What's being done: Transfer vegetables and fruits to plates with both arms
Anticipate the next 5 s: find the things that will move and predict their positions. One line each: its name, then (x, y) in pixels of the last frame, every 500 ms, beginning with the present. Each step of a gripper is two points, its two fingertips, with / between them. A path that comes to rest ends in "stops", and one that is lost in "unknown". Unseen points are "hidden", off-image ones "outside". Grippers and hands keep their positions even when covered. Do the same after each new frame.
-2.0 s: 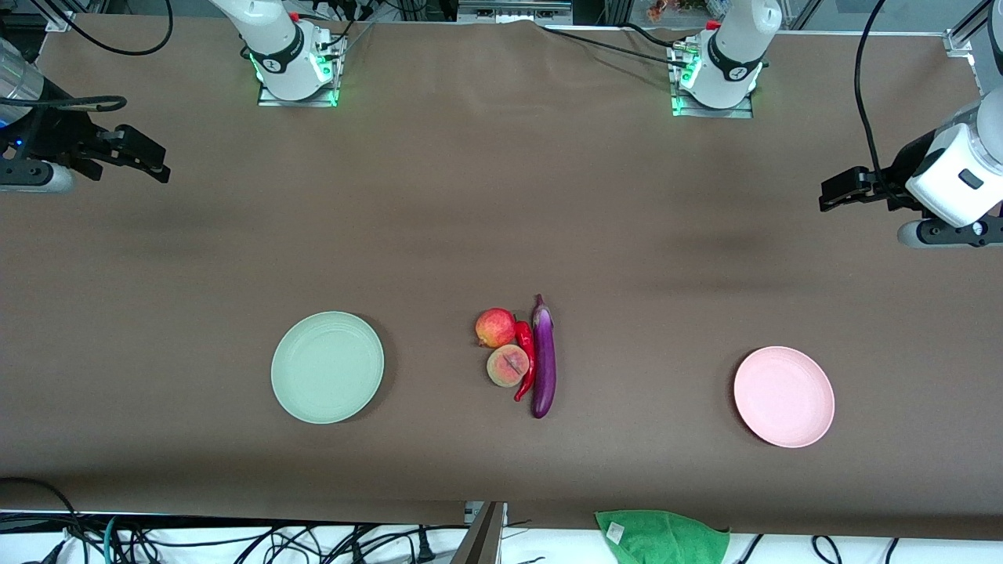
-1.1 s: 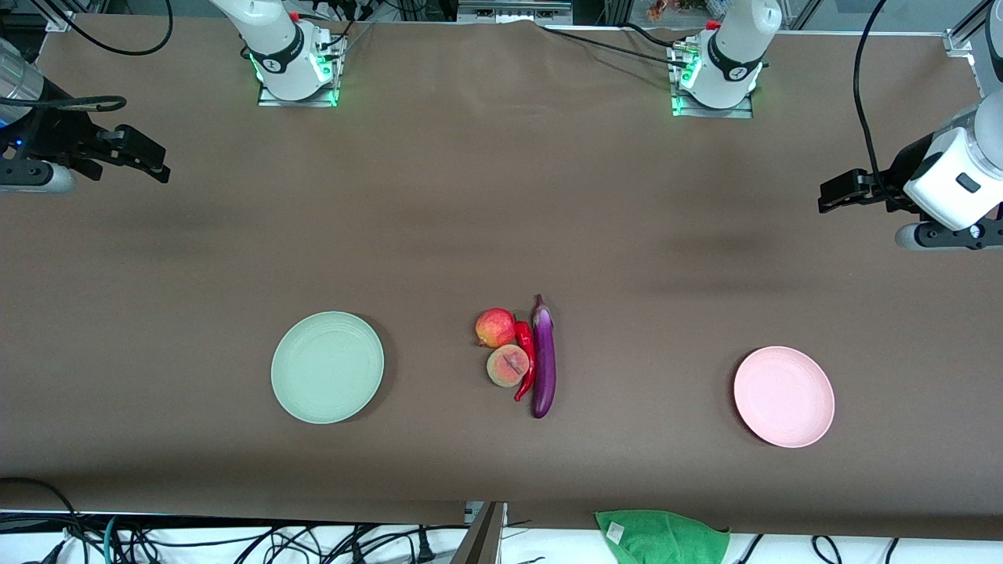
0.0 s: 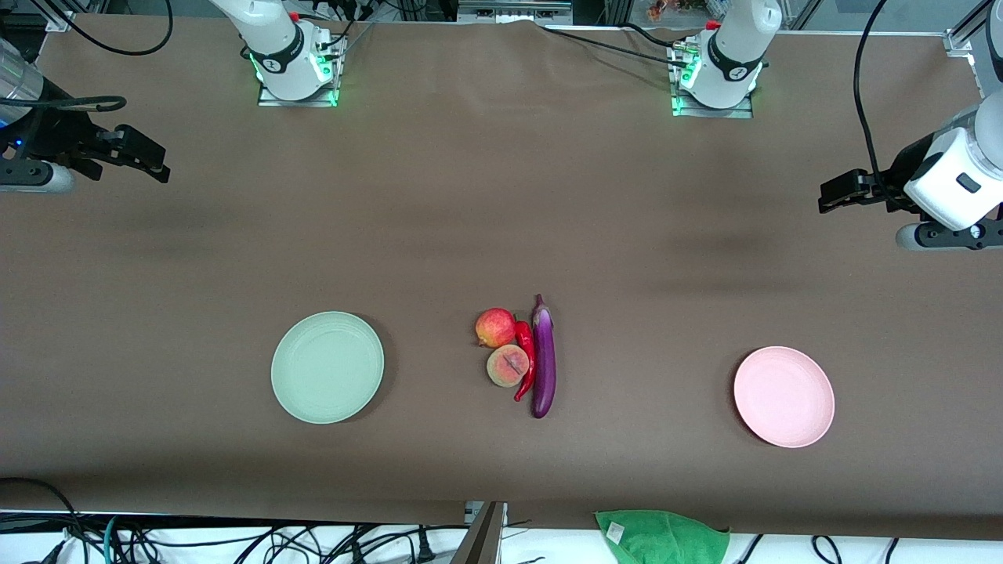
robot's left gripper: (821, 207)/(883, 205) (821, 207)/(883, 205) (819, 209)/(880, 207) (818, 212)/(879, 210) (819, 221)/(880, 219) (782, 252)/(838, 252) (699, 316)/(747, 316) (609, 343)/(653, 340) (563, 350)/(605, 345) (539, 350)/(581, 348) (536, 350)/(577, 348)

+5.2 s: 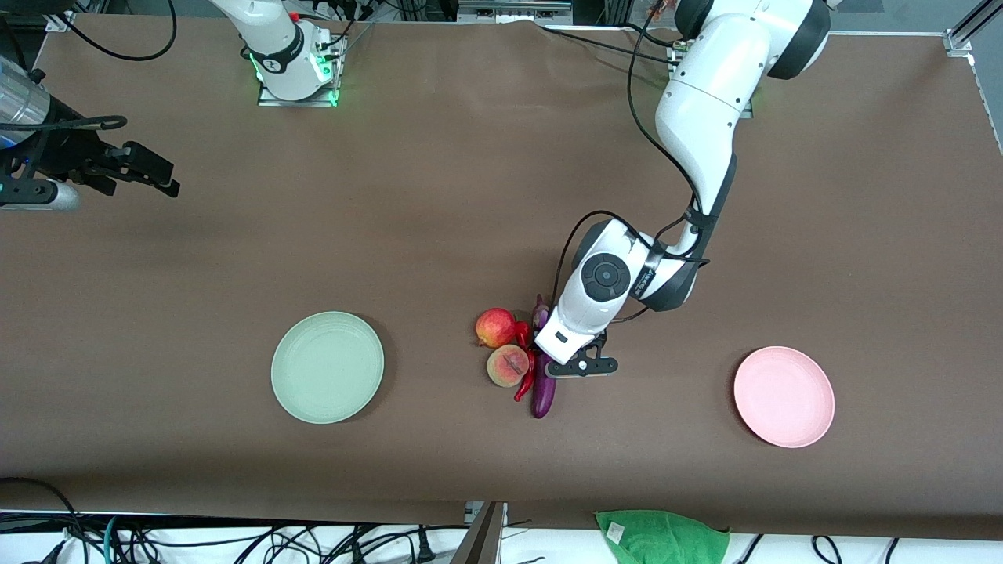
purple eggplant: (544, 357) (550, 356) (547, 362) (550, 363) (577, 367) (657, 376) (752, 381) (789, 381) stops
robot's left gripper: (536, 350)/(577, 348) (542, 352)/(564, 351) (536, 357)/(567, 354) (537, 359)/(569, 356) (548, 365)/(564, 363) (637, 376)/(654, 375) (751, 378)/(768, 379) (778, 377)/(794, 378) (776, 378)/(800, 380) (752, 377)/(794, 381) (679, 373)/(719, 370)
robot's right gripper: (115, 190)/(174, 192) (118, 192)/(176, 194) (121, 195)/(178, 197) (154, 214)/(208, 215) (261, 245)/(311, 249) (404, 286)/(445, 302) (464, 293)/(503, 307) (470, 308)/(508, 320) (472, 317)/(510, 328) (476, 325)/(504, 334) (475, 329)/(501, 337)

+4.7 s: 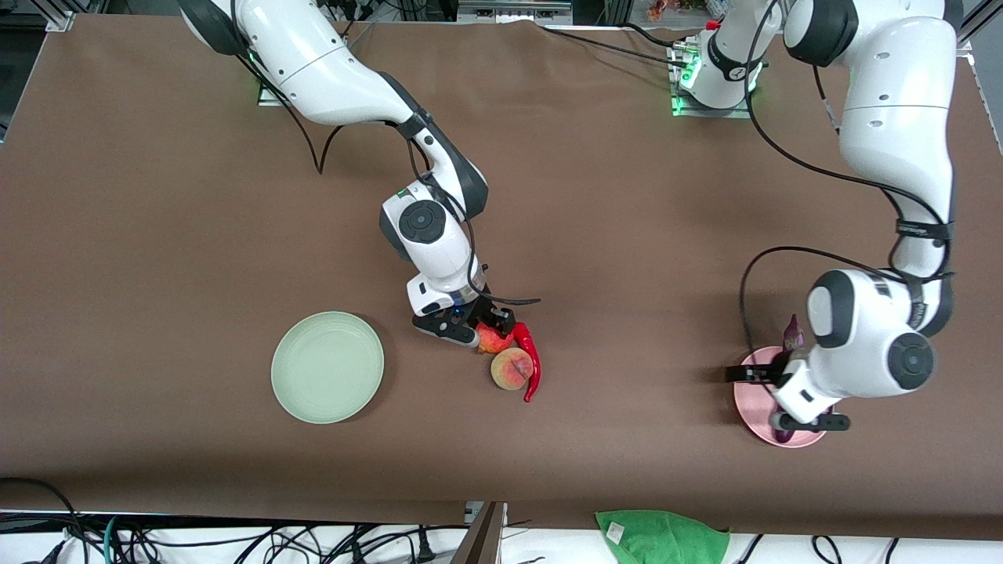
red pomegranate: (494, 334) (494, 335) (500, 332) (497, 332) (492, 332) (487, 332) (431, 335) (342, 336) (306, 345) (318, 361) (339, 367)
robot's left gripper: (725, 377)/(766, 378) (654, 370)/(694, 367) (613, 369)/(652, 361) (590, 372)/(628, 361) (584, 369)/(622, 359) (571, 364)/(610, 355) (563, 360)/(603, 351) (513, 328)/(552, 318) (498, 321)/(538, 314) (494, 328)/(533, 323) (502, 331)/(535, 328)
robot's right gripper: (475, 328)/(503, 336) (476, 328)/(501, 336) (478, 321)/(515, 332) (477, 324)/(513, 334) (479, 328)/(512, 336) (472, 328)/(505, 335) (416, 330)/(453, 334) (302, 331)/(342, 328) (284, 352)/(321, 349) (294, 357)/(336, 355) (372, 328)/(414, 340)

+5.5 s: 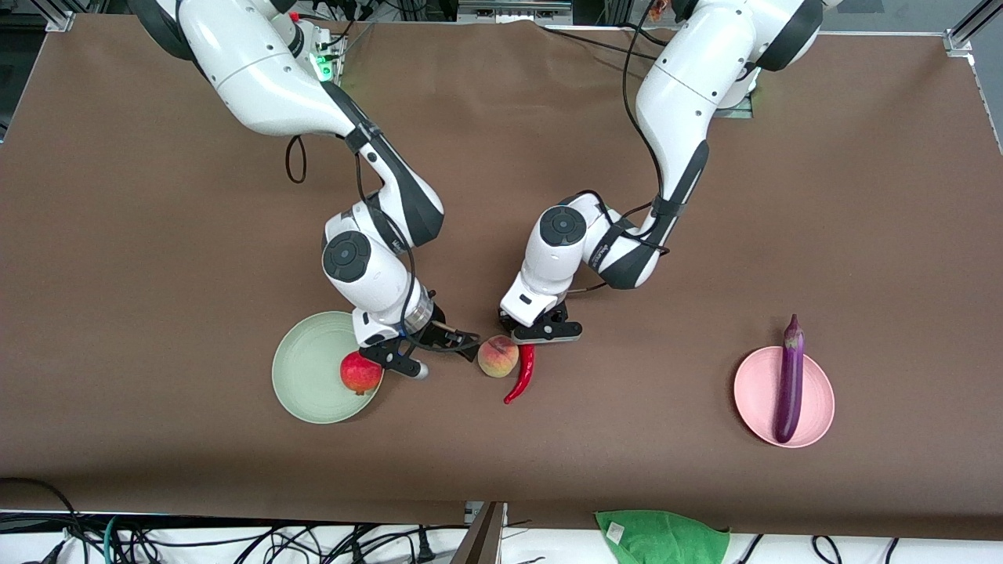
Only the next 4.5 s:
red chili pepper: (523, 365) (611, 378) (698, 392) (771, 402) (776, 399) (765, 399) stops
yellow-pink peach: (498, 356) (497, 361) (495, 366) (487, 372) (438, 378) (327, 360) (292, 346) (315, 334) (308, 338) (301, 342)
robot's left gripper: (516, 336)/(530, 335) (556, 364)/(571, 362) (670, 368)/(686, 367) (772, 370)/(788, 370) (772, 367)/(792, 367) (767, 369)/(810, 368) (799, 351)/(846, 349) (862, 299)/(920, 296) (883, 245)/(949, 243) (843, 209)/(905, 205)
robot's right gripper: (433, 344)/(470, 358) (454, 356)/(490, 369) (488, 352)/(522, 361) (479, 367)/(510, 374) (431, 370)/(466, 381) (311, 345)/(348, 349) (276, 339)/(309, 339) (262, 324)/(301, 325) (187, 251)/(239, 251) (128, 191)/(189, 194)

